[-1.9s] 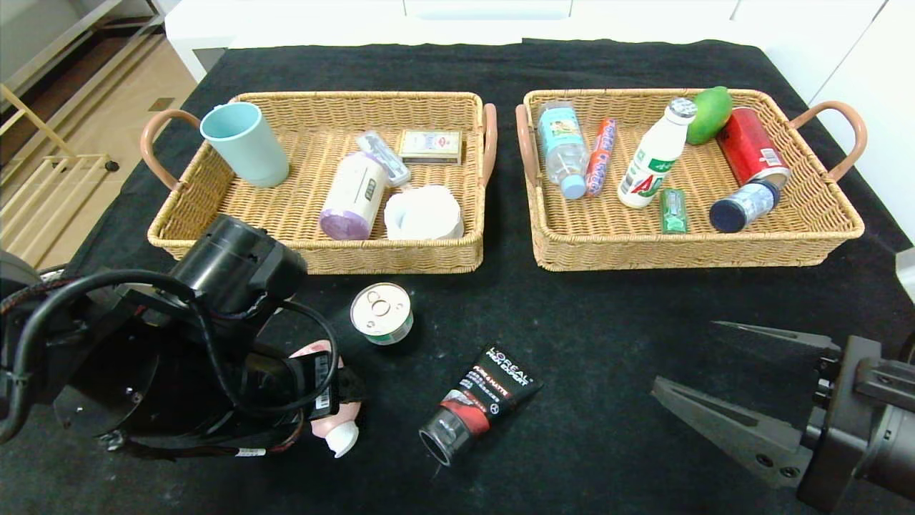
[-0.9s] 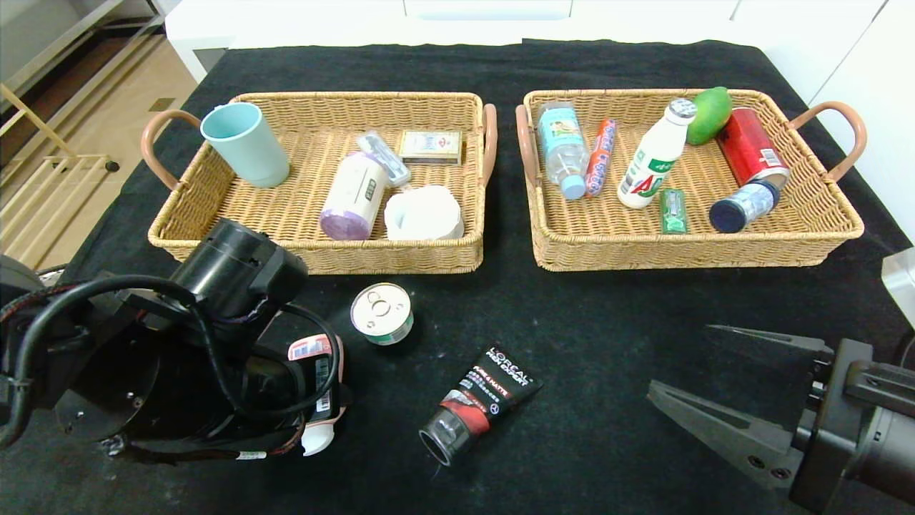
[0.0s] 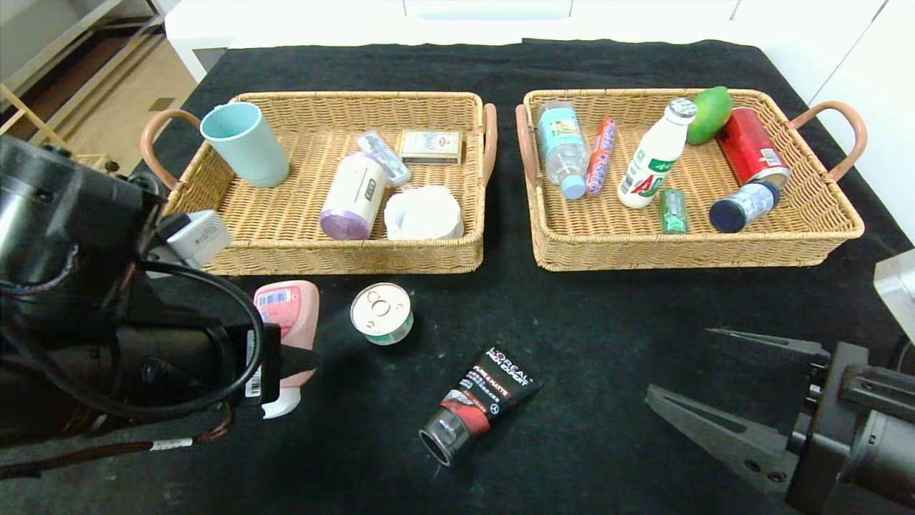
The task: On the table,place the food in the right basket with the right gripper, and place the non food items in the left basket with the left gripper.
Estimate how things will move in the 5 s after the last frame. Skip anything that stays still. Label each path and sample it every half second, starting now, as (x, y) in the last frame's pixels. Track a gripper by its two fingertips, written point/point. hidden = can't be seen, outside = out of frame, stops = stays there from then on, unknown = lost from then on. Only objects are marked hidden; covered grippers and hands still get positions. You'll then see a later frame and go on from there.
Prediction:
pink bottle with white cap: (284, 343) (289, 240) (322, 200) (357, 166) (378, 164) (413, 187) (421, 193) stops
robot's left gripper: (262, 371)/(307, 365) (271, 270)/(313, 265) (301, 200)/(341, 195) (344, 181)/(381, 180) (366, 174)/(401, 175) (362, 179)/(419, 182) (361, 197)/(429, 206) (377, 235)/(453, 263) (413, 315)/(485, 378) (415, 363)/(479, 439) (429, 376)/(489, 456)
robot's right gripper: (658, 392)/(711, 336) (655, 392)/(708, 336) (661, 389)/(713, 333) (670, 384)/(722, 327) (671, 383)/(723, 326) (675, 380)/(727, 323) (677, 378)/(729, 321) (686, 376)/(736, 317) (694, 372)/(743, 313) (702, 370)/(750, 310) (703, 370)/(751, 309)

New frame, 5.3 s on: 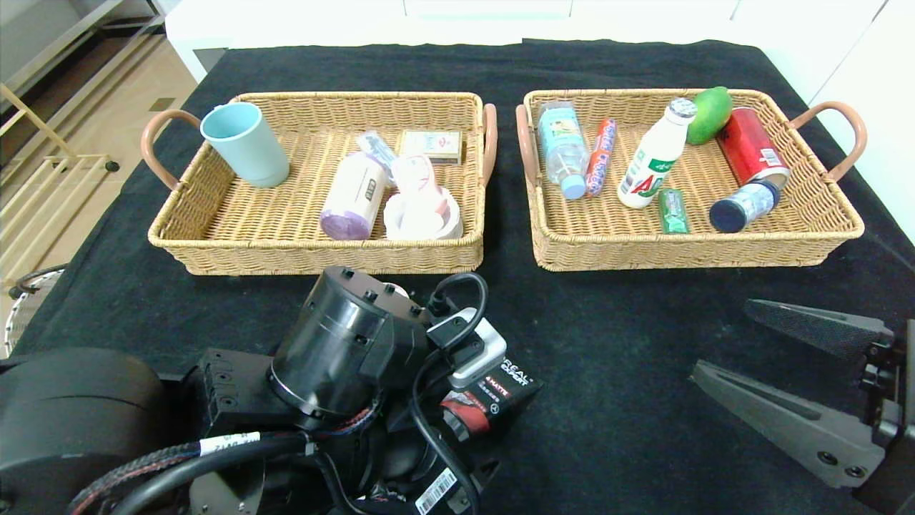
black L'Oreal tube: (480, 402) (480, 402) (480, 402) (483, 402) (483, 402) (483, 399) (479, 368) (464, 300) (413, 218) (347, 167) (293, 147)
robot's left gripper: (433, 379)/(493, 458) (441, 380)/(500, 457) (444, 379)/(503, 454) (453, 389)/(494, 440) (459, 399)/(487, 434) (459, 399)/(487, 434) (463, 374)/(493, 405) (451, 307)/(487, 329) (401, 232)/(439, 245) (334, 182)/(373, 188) (279, 160)/(317, 163)
robot's right gripper: (703, 369)/(751, 309) (701, 372)/(749, 311) (690, 370)/(742, 313) (685, 369)/(737, 314) (683, 370)/(735, 316) (683, 369)/(736, 315) (697, 360)/(748, 306) stops

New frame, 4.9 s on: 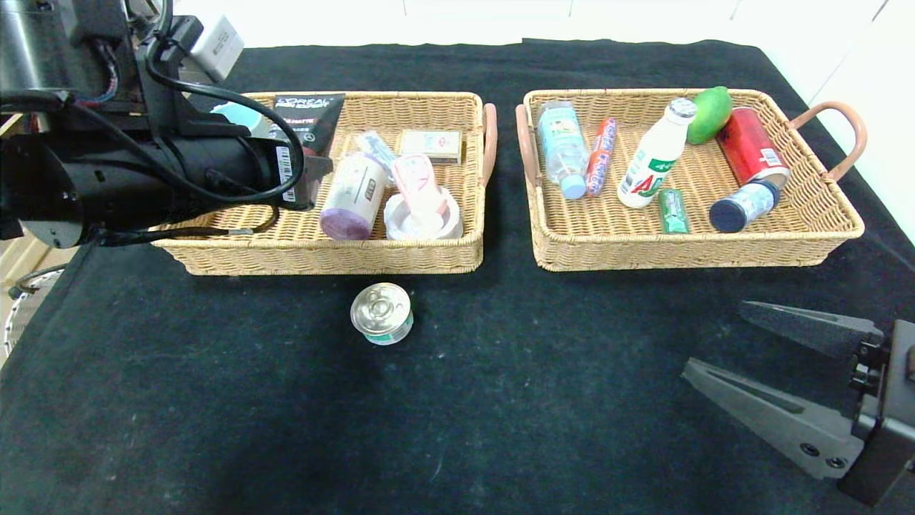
black L'Oreal tube: (300, 146) (277, 149) (290, 159) (301, 201) (300, 203) (300, 203) (300, 203) hidden hidden hidden hidden
robot's left gripper: (289, 161)/(328, 164) (262, 162)/(299, 164) (264, 161)/(305, 163) (258, 163)/(320, 166) (267, 182)/(338, 189) (294, 227)/(373, 245) (316, 277)/(396, 296) (337, 294)/(415, 307) (345, 295)/(421, 305) (342, 302)/(416, 310) (344, 306)/(417, 315)

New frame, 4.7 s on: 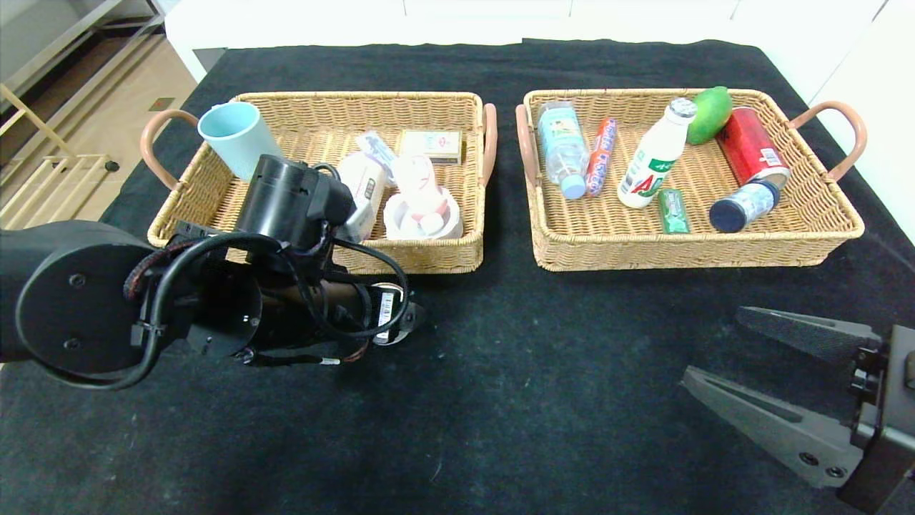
small pull-tab tin can: (382, 313) (381, 313) (381, 312) (380, 312) (390, 310) (441, 308) (510, 313) (560, 327) (568, 334) (572, 341) (573, 342)
robot's left gripper: (343, 304)/(416, 312) (347, 307)/(416, 316) (358, 311)/(405, 317) (359, 313)/(406, 319) (361, 309)/(410, 317) (418, 315)/(471, 332) (491, 304)/(545, 326) (535, 312)/(587, 336) (550, 328)/(600, 352) (544, 326)/(608, 357) (528, 317)/(604, 353)
robot's right gripper: (694, 374)/(744, 315) (694, 374)/(744, 315) (694, 374)/(744, 315) (695, 373)/(745, 314) (709, 373)/(758, 308) (716, 361)/(766, 299) (732, 331)/(785, 279) (756, 304)/(813, 262) (773, 295)/(828, 254) (773, 298)/(828, 256) (771, 302)/(825, 258)

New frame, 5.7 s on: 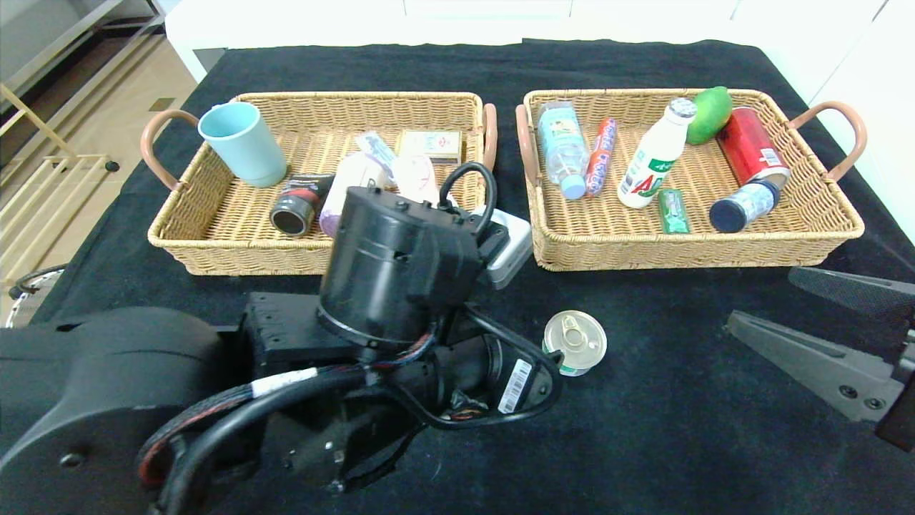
robot's left gripper: (471, 307)/(553, 354) (413, 331)/(486, 392) (375, 327)/(446, 381) (372, 324)/(442, 375) (358, 312)/(428, 358) (344, 298)/(416, 342) (337, 291)/(410, 336) stops
robot's right gripper: (737, 320)/(794, 277) (713, 339)/(771, 295) (698, 347)/(759, 304) (679, 383)/(754, 337) (610, 351)/(703, 327) (560, 313)/(655, 307) (544, 311)/(634, 312) (541, 318)/(628, 321) (538, 324)/(622, 328) (535, 330)/(618, 333) (534, 332)/(617, 335)

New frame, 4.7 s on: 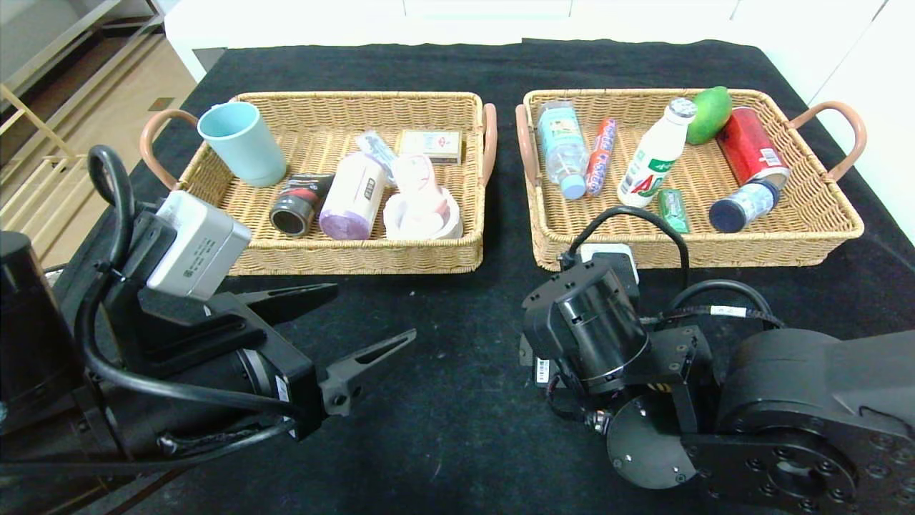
small pull-tab tin can: hidden hidden hidden hidden hidden hidden (592, 289) (612, 214) (611, 189) (610, 188) (600, 217)
robot's right gripper: (534, 331)/(617, 334) (534, 332)/(616, 337) (543, 332)/(600, 336) (543, 335)/(599, 338) (542, 336)/(599, 339) (544, 327)/(602, 326) (561, 283)/(625, 277) (580, 203)/(646, 203) (581, 186)/(640, 188) (591, 177)/(646, 180) (588, 178)/(652, 181)

